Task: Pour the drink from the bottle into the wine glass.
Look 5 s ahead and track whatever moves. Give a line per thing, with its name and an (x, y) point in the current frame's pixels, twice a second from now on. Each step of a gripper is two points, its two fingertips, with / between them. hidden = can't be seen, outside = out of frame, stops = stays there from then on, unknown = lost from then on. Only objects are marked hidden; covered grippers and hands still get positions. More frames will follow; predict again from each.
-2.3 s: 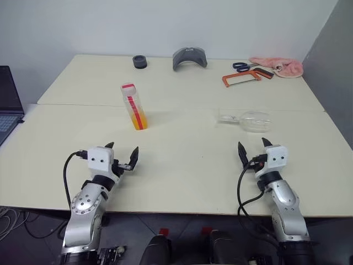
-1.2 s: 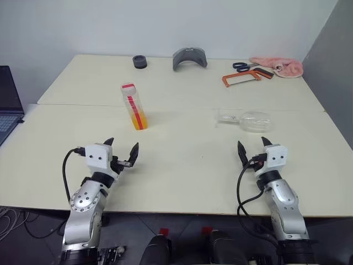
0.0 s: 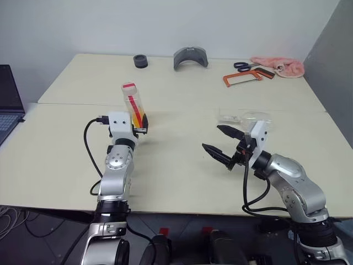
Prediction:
clear bottle with red stripe: (134, 108) (134, 108) (134, 108) (134, 108) (134, 108) (146, 112) (169, 127) (193, 141) (202, 146) (202, 145) (204, 150)
white bottle cap with red stripe: (129, 88) (129, 88) (129, 88) (129, 88) (129, 88) (142, 92) (169, 107) (195, 121) (206, 127) (208, 128) (209, 135)
left gripper: (121, 113)/(145, 113) (122, 102)/(147, 102) (119, 97)/(143, 96) (118, 93)/(142, 93) (122, 93)/(142, 91) (138, 99)/(151, 99) (168, 114)/(178, 118) (198, 130)/(205, 138) (211, 136)/(217, 145) (212, 135)/(218, 145) (214, 142)/(220, 153)
right gripper: (202, 144)/(217, 126) (200, 144)/(212, 124) (198, 143)/(211, 122) (198, 143)/(211, 122) (198, 143)/(211, 122) (198, 142)/(211, 121) (198, 137)/(213, 117) (198, 133)/(214, 113) (195, 129)/(211, 112) (193, 127)/(205, 115) (198, 140)/(200, 124)

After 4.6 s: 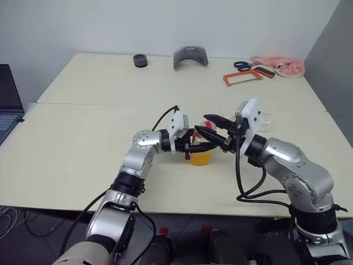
clear bottle with red stripe: (202, 145) (204, 151) (206, 144) (205, 145) (204, 147) (204, 150) (209, 137) (209, 135) (207, 136) (204, 142) (205, 144)
white bottle cap with red stripe: (208, 128) (210, 136) (211, 126) (209, 128) (207, 129) (207, 132) (210, 120) (211, 119) (210, 121) (204, 127) (206, 128)
left gripper: (212, 135)/(219, 145) (214, 144)/(221, 155) (215, 134)/(221, 144) (214, 136)/(220, 146) (213, 138)/(220, 149) (214, 141)/(220, 152) (217, 126)/(224, 136) (217, 124)/(224, 133) (216, 126)/(223, 136) (211, 134)/(217, 144) (212, 136)/(219, 147)
right gripper: (194, 126)/(204, 116) (199, 143)/(199, 126) (200, 125)/(217, 105) (199, 129)/(210, 111) (198, 134)/(204, 117) (199, 140)/(201, 124) (208, 123)/(227, 103) (196, 122)/(219, 107) (197, 121)/(213, 111) (193, 132)/(201, 116) (195, 137)/(205, 113)

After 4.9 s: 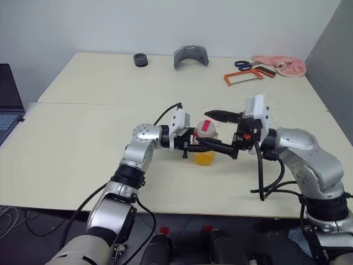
white bottle cap with red stripe: (206, 128) (207, 128) (208, 127) (208, 126) (207, 126) (207, 126) (207, 126) (208, 126) (209, 127) (209, 126) (222, 113)
right gripper: (195, 139)/(204, 114) (192, 131)/(208, 108) (200, 131)/(215, 110) (203, 132)/(219, 111) (208, 132)/(223, 111) (211, 136)/(226, 114) (212, 141)/(226, 118) (204, 138)/(219, 115) (197, 134)/(211, 111) (196, 130)/(206, 113) (209, 114)/(217, 103)

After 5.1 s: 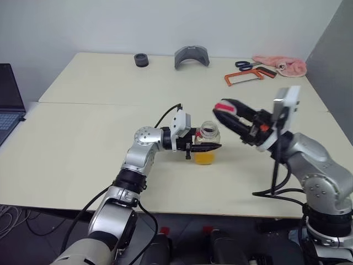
clear bottle with red stripe: (206, 144) (202, 142) (183, 124) (137, 110) (121, 107) (118, 107) (117, 108) (117, 108) stops
white bottle cap with red stripe: (226, 109) (265, 155) (265, 163) hidden hidden hidden hidden (265, 164) hidden hidden (263, 164)
clear wine glass: (245, 120) (245, 120) (245, 120) (245, 120) (245, 120) (245, 120) (245, 120) (245, 120) (244, 120) (242, 119) (239, 118)
left gripper: (215, 135)/(222, 145) (211, 134)/(217, 144) (185, 113)/(196, 120) (131, 97)/(145, 99) (112, 94)/(127, 95) (109, 102)/(128, 103) (110, 118)/(132, 119) (115, 136)/(138, 139) (135, 136)/(154, 145) (154, 137)/(169, 151) (165, 137)/(178, 155)
right gripper: (213, 110)/(222, 99) (254, 153)/(264, 150) (245, 157)/(261, 144) (181, 136)/(198, 119) (158, 131)/(173, 114) (162, 138)/(177, 121) (173, 148)/(189, 134) (189, 154)/(206, 144) (205, 135)/(216, 129) (220, 117)/(226, 114) (227, 109)/(230, 108)

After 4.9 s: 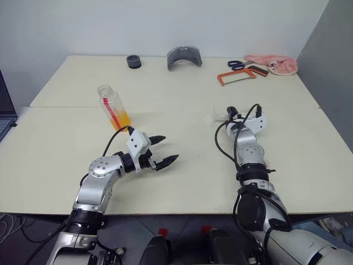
clear wine glass: (242, 119) (227, 116) (213, 113) (188, 113) (173, 115) (172, 116) (172, 116) (174, 116) stops
left gripper: (166, 137)/(179, 155) (162, 135)/(175, 153) (157, 134)/(171, 151) (147, 131)/(162, 148) (141, 128)/(157, 144) (140, 125)/(158, 140) (134, 121)/(153, 135) (120, 121)/(141, 130) (107, 120)/(130, 125) (103, 114)/(127, 118) (106, 105)/(128, 109)
right gripper: (229, 108)/(232, 107) (218, 113)/(222, 112) (206, 119)/(211, 117) (182, 122)/(188, 120) (167, 125)/(178, 121) (164, 129)/(181, 119) (164, 135)/(183, 121) (170, 144)/(186, 126) (175, 153)/(189, 130) stops

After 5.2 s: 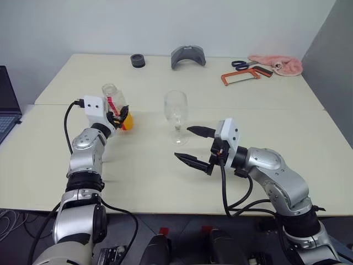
clear bottle with red stripe: (118, 108) (132, 103) (140, 90) (146, 80) (152, 71) (151, 69) (151, 65) (150, 61) (150, 59) (149, 56) (149, 55)
left gripper: (108, 102)/(128, 105) (124, 98)/(140, 101) (136, 89)/(147, 87) (143, 83)/(151, 75) (151, 77)/(156, 63) (152, 74)/(157, 60) (151, 69)/(157, 56) (151, 65)/(157, 51) (151, 63)/(157, 50) (150, 61)/(156, 47) (149, 61)/(156, 47)
right gripper: (174, 153)/(186, 129) (179, 145)/(192, 121) (186, 136)/(201, 113) (189, 131)/(204, 110) (192, 127)/(207, 106) (191, 128)/(206, 108) (189, 131)/(204, 111) (188, 132)/(203, 113) stops

